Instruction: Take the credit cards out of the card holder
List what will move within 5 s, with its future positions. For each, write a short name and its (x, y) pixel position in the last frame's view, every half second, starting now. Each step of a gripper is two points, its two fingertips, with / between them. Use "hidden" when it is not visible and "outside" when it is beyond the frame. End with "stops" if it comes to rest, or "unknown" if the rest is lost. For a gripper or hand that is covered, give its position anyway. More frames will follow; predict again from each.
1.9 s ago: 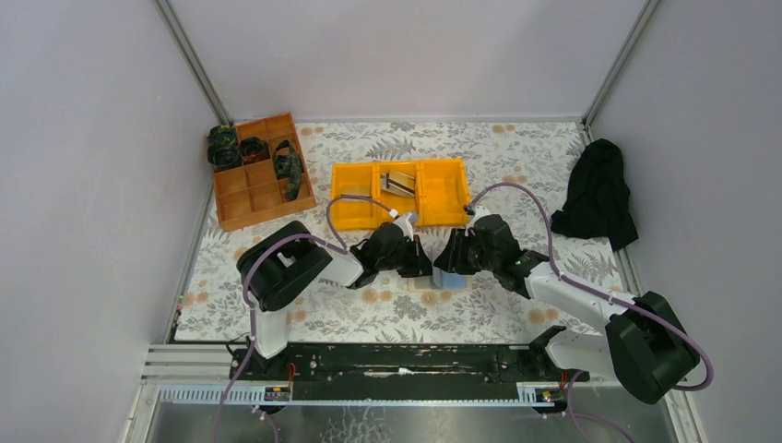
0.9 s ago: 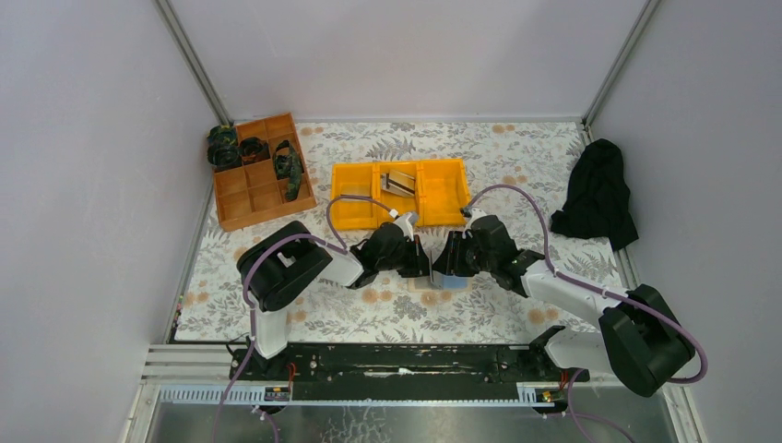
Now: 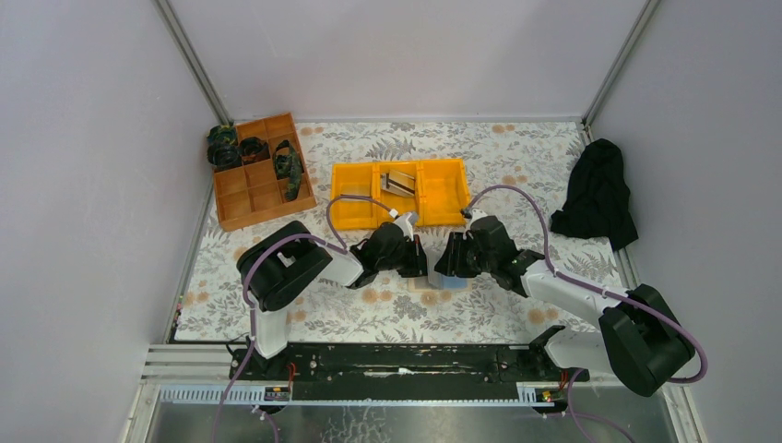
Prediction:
blue and beige card holder: (441, 274) (441, 274) (441, 274) (441, 274) (441, 274) (439, 274) (432, 272) (423, 272) stops
gold credit card: hidden hidden hidden hidden (430, 270) (431, 270) (422, 269) (413, 269) stops
robot's left gripper: (437, 271)/(437, 271) (437, 271)/(437, 271) (437, 272)/(437, 272) (437, 272)/(437, 272) (437, 272)/(437, 272) (436, 272)/(436, 272) (423, 272)/(423, 272) (406, 265)/(406, 265) (375, 258)/(393, 258) (416, 273)/(416, 273) (422, 270)/(422, 270)
robot's right gripper: (435, 268)/(445, 268) (428, 269)/(438, 268) (427, 269)/(437, 268) (429, 267)/(439, 266) (431, 267)/(442, 266) (441, 264)/(452, 263) (449, 261)/(461, 261) (438, 255)/(448, 255) (421, 253)/(431, 252) (433, 257)/(433, 257) (446, 268)/(446, 268)

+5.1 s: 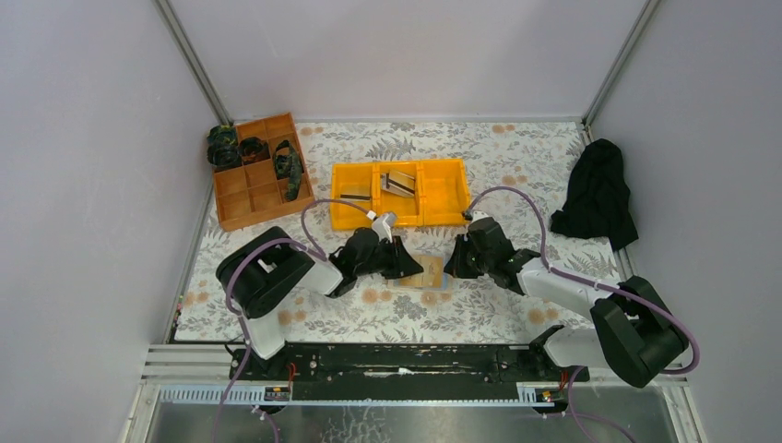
gold credit card: (431, 273) (430, 272) (429, 272) (426, 272) (415, 265) (403, 258) (386, 239) (365, 211) (350, 187) (357, 179) (359, 180)
robot's left gripper: (419, 269)/(424, 269) (415, 265)/(432, 265) (421, 271)/(434, 269) (424, 276)/(426, 276) (416, 271)/(416, 271) (403, 261)/(403, 261) (382, 234)/(382, 234) (349, 197)/(349, 197) (353, 188)/(353, 188) (361, 174)/(361, 174) (356, 177)/(356, 177)

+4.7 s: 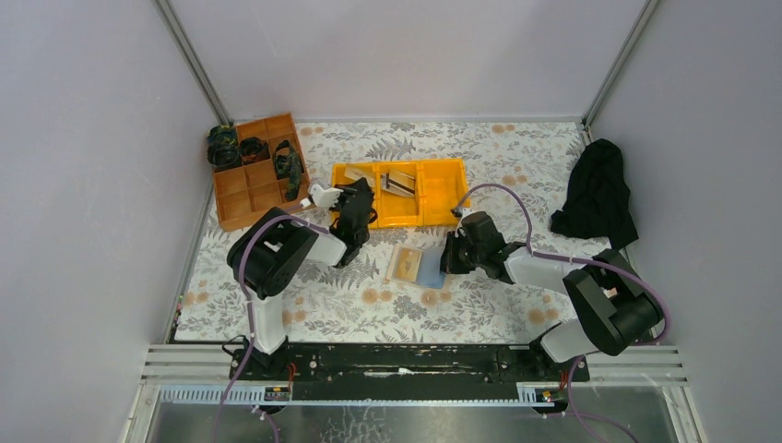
gold credit card: (359, 177) (359, 181) (358, 184) hidden hidden hidden (357, 197) stops
robot's left gripper: (360, 178)/(360, 178) (355, 177)/(355, 177) (359, 184)/(359, 184) (360, 188)/(364, 180) (359, 184)/(366, 175) (355, 173)/(362, 163) (354, 167)/(368, 153) (347, 200)/(363, 189) (387, 255)/(397, 254) (395, 258)/(401, 257) (388, 257)/(394, 256)
robot's right gripper: (437, 266)/(437, 266) (435, 265)/(435, 265) (435, 265)/(435, 265) (435, 264)/(435, 264) (435, 264)/(435, 264) (435, 264)/(435, 264) (434, 264)/(434, 264) (437, 262)/(438, 262) (443, 248)/(444, 248) (425, 286)/(425, 286) (434, 285)/(434, 285)

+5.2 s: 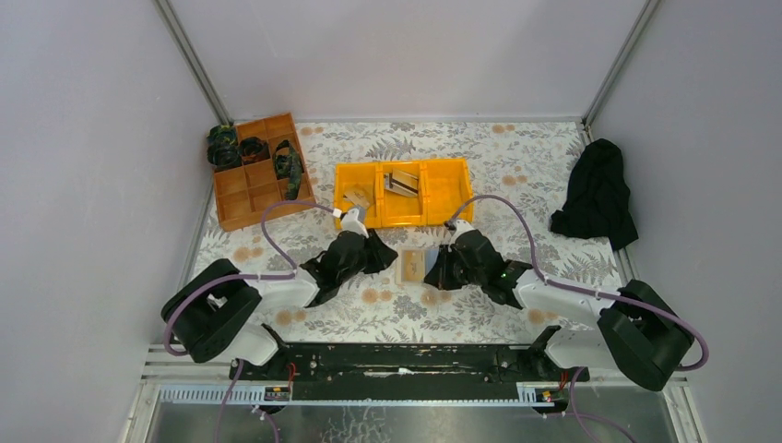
robot's left gripper: (391, 255)/(397, 253) (401, 261)/(410, 259) (403, 266)/(411, 265) (408, 266)/(414, 265) stops
robot's right gripper: (426, 279)/(426, 279) (420, 258)/(429, 257) (418, 265)/(425, 264) (424, 266)/(431, 266) (427, 268)/(435, 268) (425, 268)/(432, 269) (425, 268)/(430, 268) (425, 267)/(429, 267) (424, 269)/(428, 269) (421, 265)/(425, 265) (418, 267)/(422, 268)

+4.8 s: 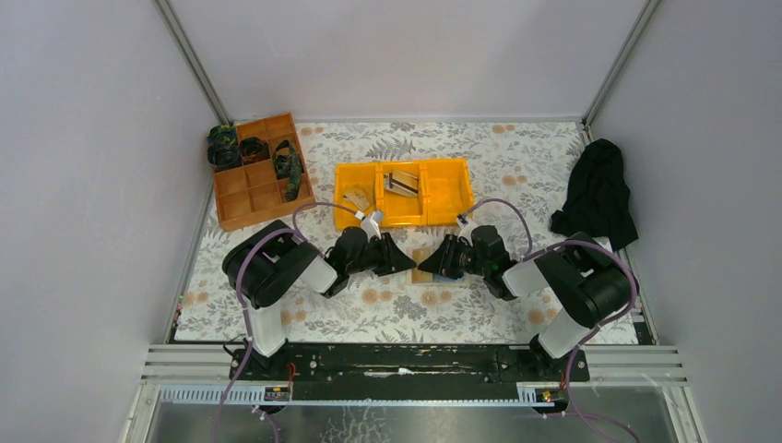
gold credit card: (422, 266) (426, 266) (430, 267) (434, 266) (443, 252) (440, 252) (433, 258) (429, 258) (428, 258) (427, 257) (409, 226)
robot's left gripper: (412, 265)/(417, 264) (413, 265)/(417, 264) (413, 267)/(417, 265) (413, 268)/(416, 266) (409, 266)/(421, 263) (416, 261)/(423, 260) (419, 262)/(423, 262) (420, 263)/(424, 263) (422, 263)/(424, 263) (424, 264)/(424, 264) (414, 232)/(414, 232)
robot's right gripper: (418, 267)/(421, 267) (424, 266)/(428, 266) (433, 267)/(438, 267) (442, 265)/(442, 265) (457, 250)/(457, 250) (448, 247)/(448, 247) (442, 258)/(442, 258) (439, 259)/(439, 259) (437, 259)/(437, 259) (438, 260)/(438, 260) (444, 256)/(447, 256)

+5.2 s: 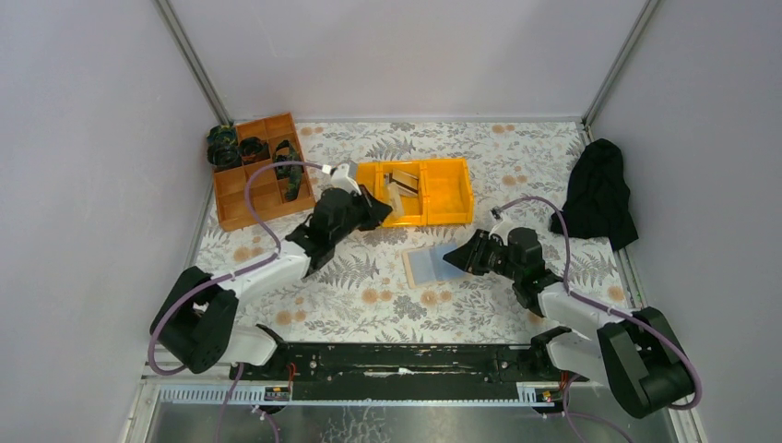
gold credit card: hidden (357, 197) (378, 200) (382, 201) (382, 201) (383, 201) (383, 201) (383, 201) hidden hidden hidden
gold credit card: (395, 201) (353, 193) (380, 177) (393, 159) (395, 152) hidden hidden (389, 198) hidden hidden hidden
yellow three-compartment bin: (403, 193) (403, 193) (425, 190) stops
pile of striped cards: (402, 184) (402, 184) (421, 181) stops
robot's left gripper: (391, 207)/(391, 207) (355, 197)/(355, 197) (384, 176)/(384, 176) (391, 169)/(391, 169) (379, 155)/(379, 155) (371, 175)/(371, 175) (376, 187)/(376, 187) (373, 181)/(377, 189) (375, 190)/(381, 200) (388, 207)/(393, 217) (386, 204)/(391, 214)
robot's right gripper: (444, 257)/(447, 257) (438, 262)/(441, 262) (437, 262)/(440, 262) (437, 264)/(440, 264) (434, 266)/(436, 267) (429, 268)/(432, 269) stops

